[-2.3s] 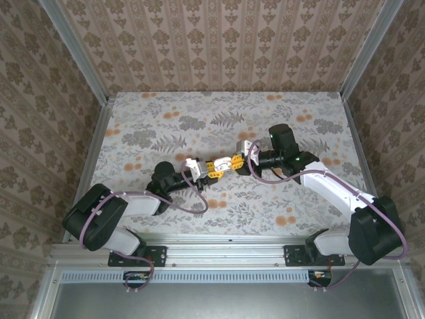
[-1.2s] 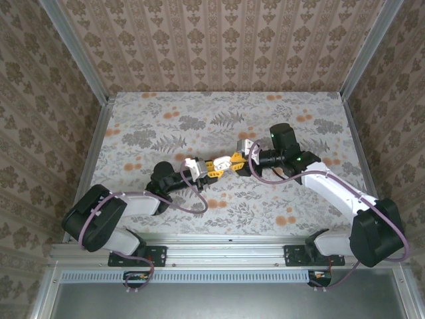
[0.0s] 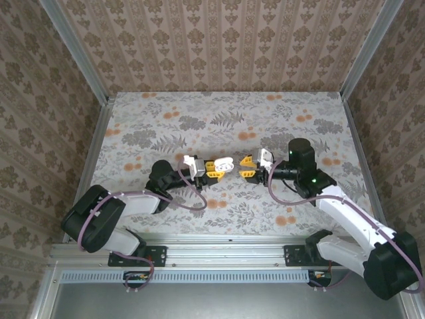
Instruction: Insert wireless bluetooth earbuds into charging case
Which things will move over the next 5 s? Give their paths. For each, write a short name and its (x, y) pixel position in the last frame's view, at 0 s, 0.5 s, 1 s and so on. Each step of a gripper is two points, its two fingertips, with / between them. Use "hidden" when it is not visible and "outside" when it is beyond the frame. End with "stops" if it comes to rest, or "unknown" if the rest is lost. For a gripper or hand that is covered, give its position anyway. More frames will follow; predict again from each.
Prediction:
robot's right gripper: (239, 172)/(240, 164) (242, 176)/(244, 167) (237, 168)/(243, 153) (232, 160)/(240, 145) (231, 158)/(240, 143) (238, 160)/(247, 145) (238, 179)/(240, 168) (232, 178)/(234, 167) (228, 174)/(229, 164) (230, 174)/(230, 166) (234, 170)/(234, 161)

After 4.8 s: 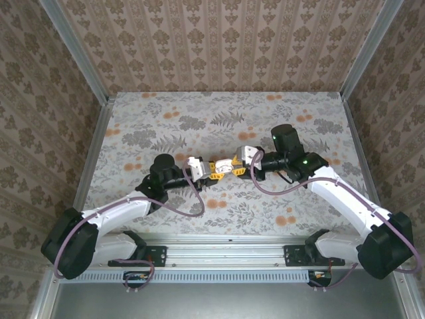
robot's right gripper: (232, 171)/(232, 163) (237, 170)/(237, 161) (232, 170)/(232, 165) (229, 168)/(229, 165) (242, 172)/(244, 156) (237, 172)/(238, 155) (228, 174)/(226, 157) (229, 175)/(228, 159) (234, 171)/(233, 155) (233, 176)/(232, 163) (232, 175)/(231, 162)

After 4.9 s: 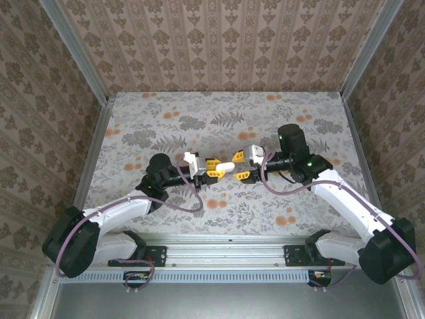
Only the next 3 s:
white earbud charging case: (225, 167) (224, 165) (229, 159) (233, 161) (237, 162) (239, 163) (241, 164)
robot's left gripper: (224, 167)/(225, 171) (224, 166)/(225, 171) (205, 147)/(219, 169) (138, 144)/(164, 145) (124, 156)/(148, 152) (124, 154)/(147, 151) (123, 152)/(146, 149)
robot's right gripper: (233, 175)/(232, 162) (231, 167)/(231, 165) (235, 160)/(236, 158) (236, 162)/(237, 161) (240, 162)/(244, 161) (261, 156)/(277, 153) (276, 157)/(298, 153)

